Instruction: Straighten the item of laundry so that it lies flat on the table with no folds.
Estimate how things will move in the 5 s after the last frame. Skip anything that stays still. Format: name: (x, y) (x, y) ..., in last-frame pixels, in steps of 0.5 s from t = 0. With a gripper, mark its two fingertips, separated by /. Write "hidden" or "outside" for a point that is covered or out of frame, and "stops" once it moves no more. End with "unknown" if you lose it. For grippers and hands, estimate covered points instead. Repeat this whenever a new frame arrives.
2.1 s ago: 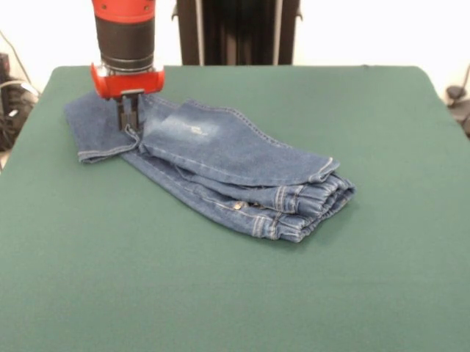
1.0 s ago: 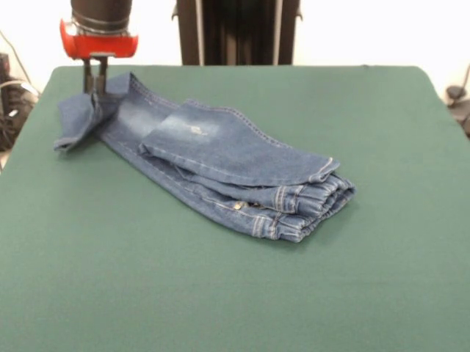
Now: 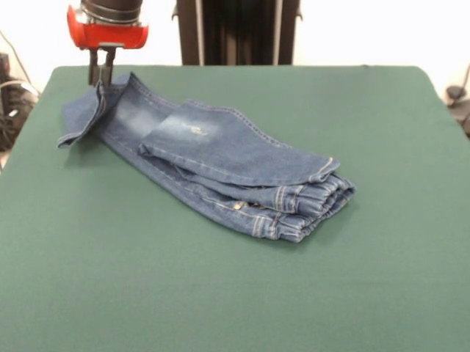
blue jeans: (213, 156) (212, 155) (212, 155) (212, 154) (211, 153) (211, 153) (209, 152) (206, 150) stops
gripper: (104, 89)/(104, 89) (93, 83)/(93, 83) (87, 75)/(87, 75) (87, 62)/(87, 62) (86, 53)/(86, 53) (86, 52)/(86, 52) (70, 47)/(70, 47) (62, 44)/(61, 43) (71, 44)/(47, 42) (70, 43)/(46, 42) (85, 47)/(61, 47)

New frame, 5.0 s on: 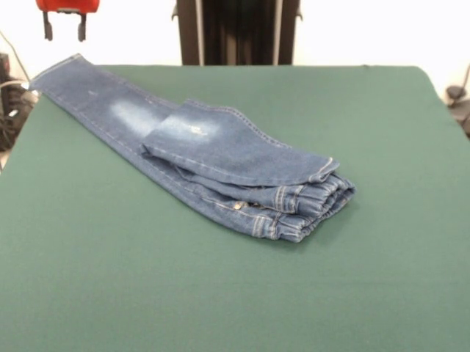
gripper: (80, 45)/(56, 44) (97, 53)/(73, 53) (102, 55)/(78, 55) (106, 59)/(82, 60) (108, 68)/(84, 69) (116, 74)/(91, 76) (121, 76)/(96, 78) (128, 77)/(102, 79) (139, 78)/(114, 80) (157, 80)/(131, 83) (178, 83)/(153, 87)

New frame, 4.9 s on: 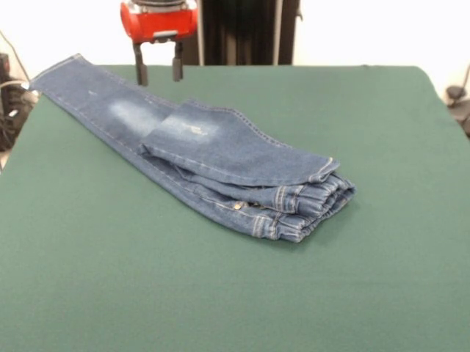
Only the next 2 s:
gripper: (177, 83)/(152, 87) (188, 86)/(163, 90) (199, 87)/(174, 92) (215, 87)/(191, 91) (225, 88)/(200, 92)

